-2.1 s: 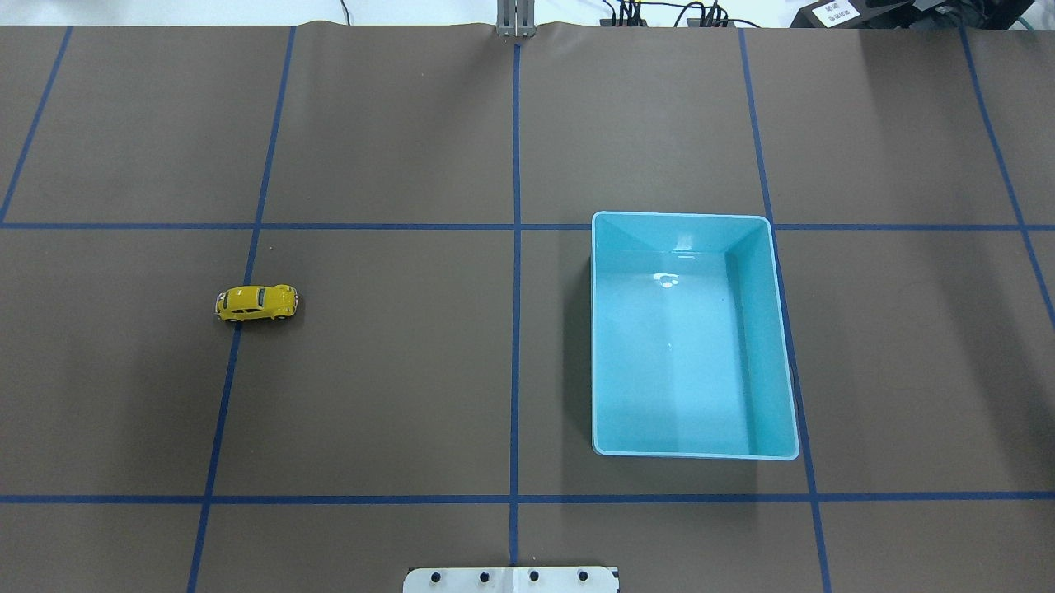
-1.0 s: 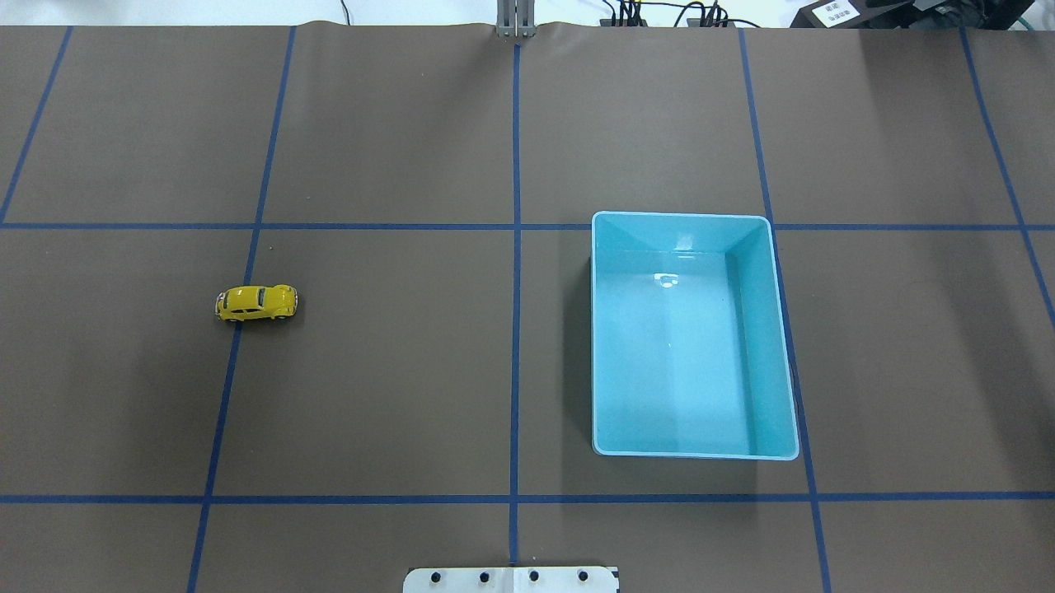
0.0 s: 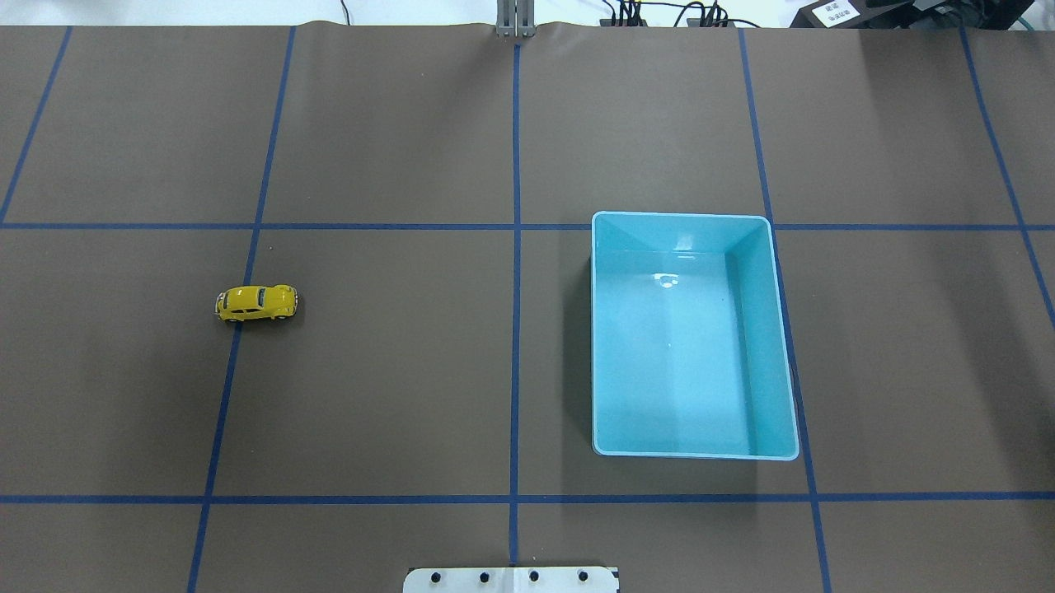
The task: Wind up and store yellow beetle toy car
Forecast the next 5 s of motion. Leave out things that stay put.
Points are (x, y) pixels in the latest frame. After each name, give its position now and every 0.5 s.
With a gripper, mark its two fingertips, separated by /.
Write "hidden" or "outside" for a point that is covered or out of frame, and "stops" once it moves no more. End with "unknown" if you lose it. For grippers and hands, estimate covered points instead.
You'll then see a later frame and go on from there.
robot's left gripper: outside (30, 225)/(83, 249) (197, 248)/(238, 289) (283, 293)/(307, 348) (306, 277)/(299, 337) (303, 271)/(285, 328) (280, 262)/(269, 320) (277, 271)/(269, 328) (283, 275)/(276, 330) (283, 279)/(277, 327) (280, 286)/(276, 316)

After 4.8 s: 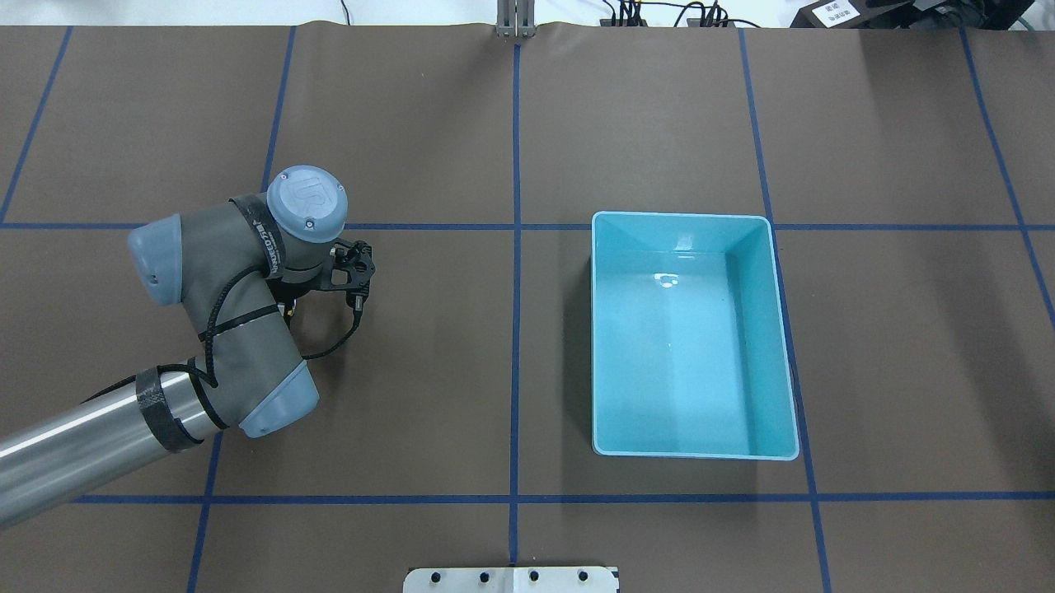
yellow beetle toy car: (257, 303) (260, 297) (262, 293) (261, 291) (257, 293) (256, 293) (253, 295) (251, 295) (248, 295) (232, 301) (220, 303)
robot's left gripper: (280, 290)/(276, 319) (283, 271)/(279, 302) (294, 268)/(287, 300) (285, 277)/(276, 308) (281, 280)/(272, 311) (278, 280)/(270, 311) (274, 280)/(267, 310) (274, 279)/(267, 310) (272, 280)/(265, 310) (261, 286)/(253, 316) (249, 290)/(242, 320)

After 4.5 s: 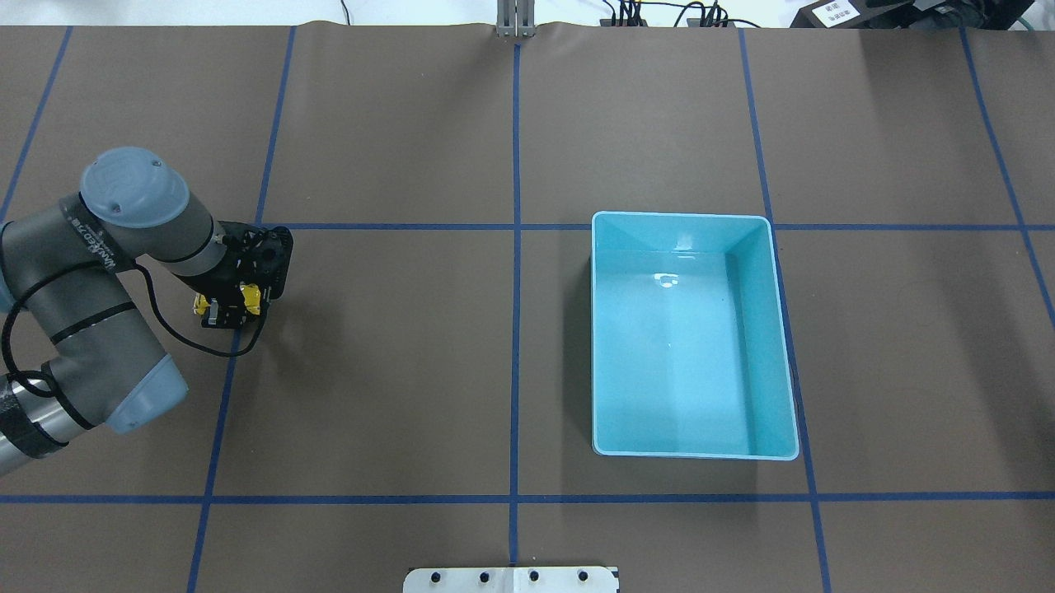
yellow beetle toy car: (231, 301) (219, 303) (207, 305) (197, 306) (189, 307) (183, 308) (174, 309) (175, 309) (255, 310) (461, 314) (499, 315)
robot's left gripper: (260, 286)/(253, 317) (249, 290)/(242, 320) (237, 290)/(230, 321) (225, 289)/(218, 320) (220, 290)/(213, 321) (214, 291)/(206, 322) (203, 292)/(195, 323) (197, 293)/(188, 324) (193, 280)/(179, 335) (192, 278)/(178, 334) (181, 266)/(168, 322)

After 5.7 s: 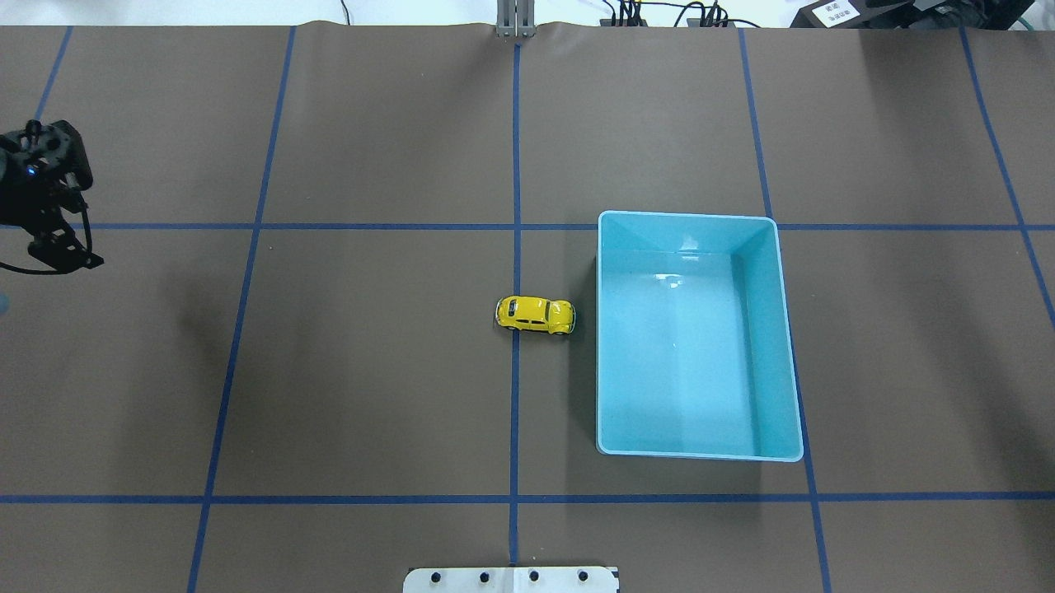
yellow beetle toy car: (536, 315) (536, 315) (536, 315) (536, 315) (536, 315) (536, 315) (536, 315) (536, 315) (535, 316) (522, 316) (478, 299)
robot's left gripper: (86, 213)/(100, 264) outside outside outside outside outside outside stops
robot's right gripper: outside (992, 191)/outside (808, 148)/(885, 110) (659, 191)/(698, 128) (563, 320)/(577, 253) (536, 329)/(537, 267) (539, 332)/(538, 273) (537, 330)/(537, 272) (530, 337)/(532, 281) (524, 332)/(525, 303) (473, 315)/(477, 284)

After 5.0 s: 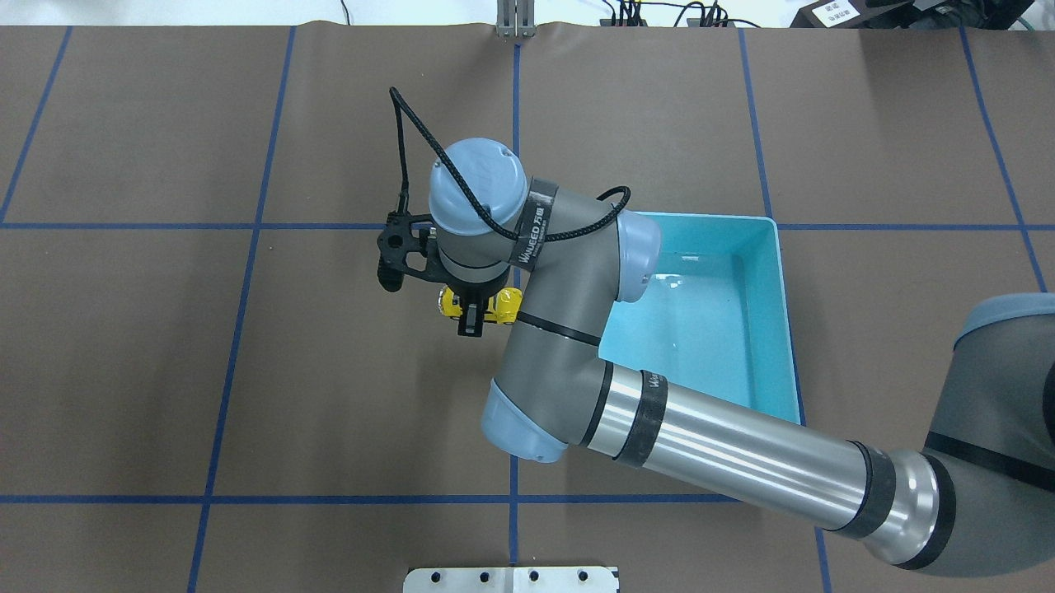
yellow beetle toy car: (481, 303) (552, 254) (628, 257) (670, 296) (675, 312) (681, 327) (683, 338) stops
robot's right gripper: (479, 318)/(482, 287) (516, 265)/(519, 227) (659, 266)/(656, 228) (663, 312)/(658, 279) (674, 339)/(667, 308) (675, 348)/(668, 318) (679, 353)/(673, 318) (677, 357)/(667, 297) (717, 287)/(722, 218) (908, 159)/(958, 105) outside

